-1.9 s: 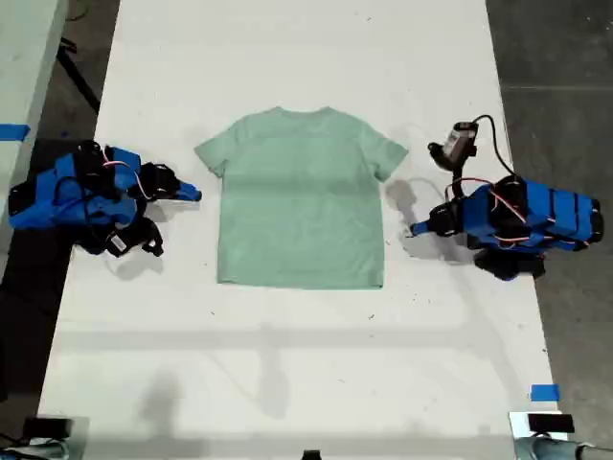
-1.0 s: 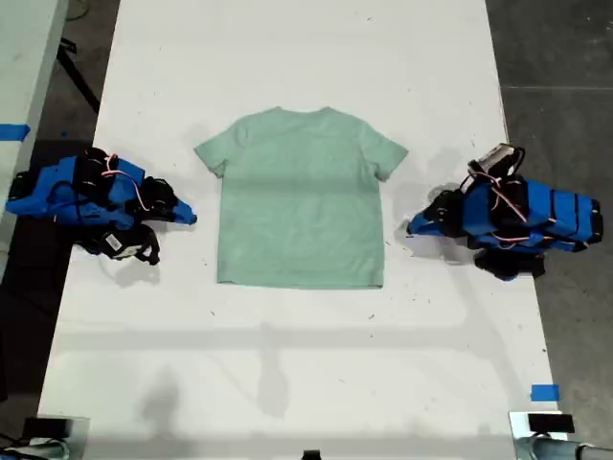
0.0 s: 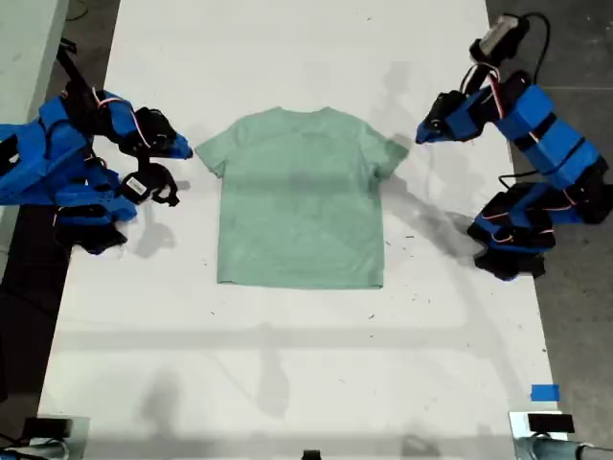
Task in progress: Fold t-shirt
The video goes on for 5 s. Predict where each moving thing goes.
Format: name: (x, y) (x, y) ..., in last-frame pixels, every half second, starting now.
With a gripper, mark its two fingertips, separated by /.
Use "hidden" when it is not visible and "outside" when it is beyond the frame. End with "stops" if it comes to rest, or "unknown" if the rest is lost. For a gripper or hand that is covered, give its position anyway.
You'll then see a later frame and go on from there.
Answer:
robot's left gripper: (189, 157)/(189, 157) (190, 140)/(203, 137) (192, 140)/(212, 136) (192, 138)/(212, 133) (192, 138)/(212, 133) (192, 137)/(212, 133) (192, 137)/(212, 133) (203, 140)/(223, 135) (218, 143)/(238, 140) (221, 139)/(224, 138) (220, 111)/(222, 110)
robot's right gripper: (422, 139)/(421, 139) (423, 123)/(403, 117) (415, 148)/(392, 145) (409, 151)/(404, 151) (409, 148)/(407, 148) (364, 128)/(362, 128) (325, 152)/(311, 150) (367, 109)/(346, 104) (373, 130)/(357, 128) (392, 139)/(379, 135) (401, 147)/(390, 143)

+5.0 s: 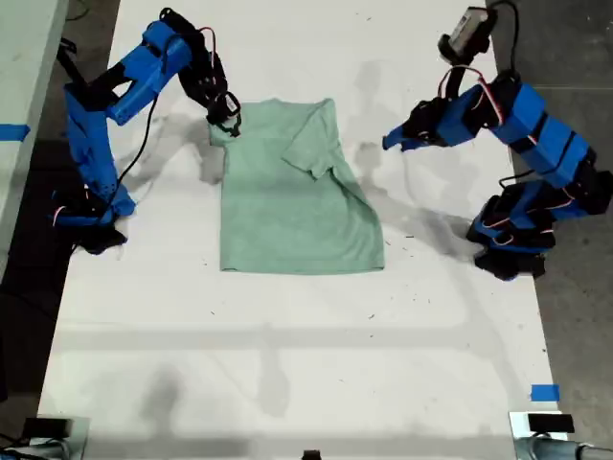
mint green t-shirt: (293, 191) (298, 194) (300, 195) (300, 195) (300, 195) (299, 196) (297, 197) (296, 197) (292, 200) stops
robot's left gripper: (220, 111)/(222, 110) (293, 112)/(295, 111) (280, 90)/(304, 88) (236, 181)/(258, 189) (233, 217)/(255, 227) (235, 218)/(257, 228) (233, 221)/(255, 230) (233, 221)/(255, 231) (232, 223)/(254, 232) (214, 257)/(239, 265) (222, 269)/(242, 273)
robot's right gripper: (401, 147)/(390, 143) (406, 152)/(395, 148) (411, 164)/(400, 160) (402, 212)/(382, 212) (398, 237)/(374, 241) (390, 250)/(379, 252) (377, 237)/(376, 238) (330, 259)/(329, 259) (334, 260)/(311, 268) (352, 234)/(329, 239) (354, 233)/(333, 239)

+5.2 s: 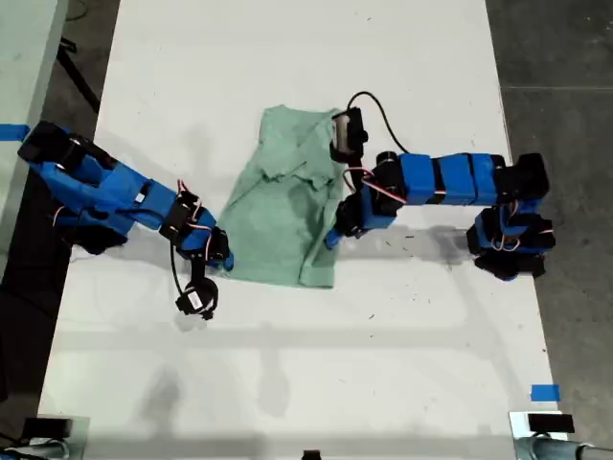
mint green t-shirt: (286, 203) (278, 206) (285, 211) (285, 212) (285, 212) (285, 212) (285, 212) (285, 212) (284, 212) (284, 202) (288, 184)
robot's left gripper: (223, 270)/(228, 271) (208, 254)/(210, 254) (255, 287)/(257, 288) (252, 245)/(275, 263) (199, 229)/(209, 232) (213, 250)/(235, 259) (231, 271)/(253, 284) (239, 289)/(256, 300) (249, 294)/(252, 296) (243, 263)/(245, 264) (252, 229)/(254, 230)
robot's right gripper: (356, 234)/(335, 240) (356, 237)/(335, 242) (357, 237)/(336, 242) (354, 237)/(333, 242) (357, 236)/(352, 237) (347, 250)/(328, 254) (342, 268)/(318, 275) (328, 283)/(306, 290) (318, 291)/(316, 292) (324, 263)/(323, 263) (314, 231)/(313, 231)

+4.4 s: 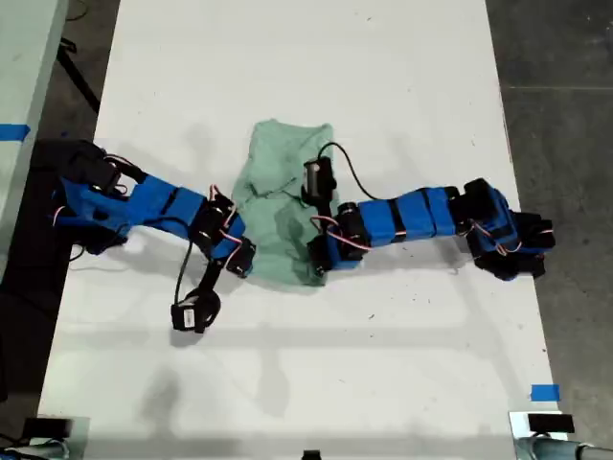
mint green t-shirt: (284, 205) (287, 187) (290, 169) (293, 155) stops
robot's left gripper: (242, 274)/(244, 275) (249, 238)/(252, 240) (264, 158)/(266, 159) (262, 122)/(265, 122) (263, 102)/(286, 102) (229, 128)/(232, 128) (199, 189)/(199, 189) (201, 190)/(202, 190) (196, 209)/(196, 209) (195, 217)/(195, 217) (195, 218)/(195, 218)
robot's right gripper: (324, 274)/(323, 274) (317, 239)/(316, 239) (320, 171)/(319, 171) (332, 118)/(331, 118) (347, 116)/(323, 109) (397, 132)/(391, 131) (413, 201)/(413, 200) (314, 169)/(314, 169) (304, 149)/(304, 149) (332, 87)/(332, 87) (397, 113)/(397, 113)

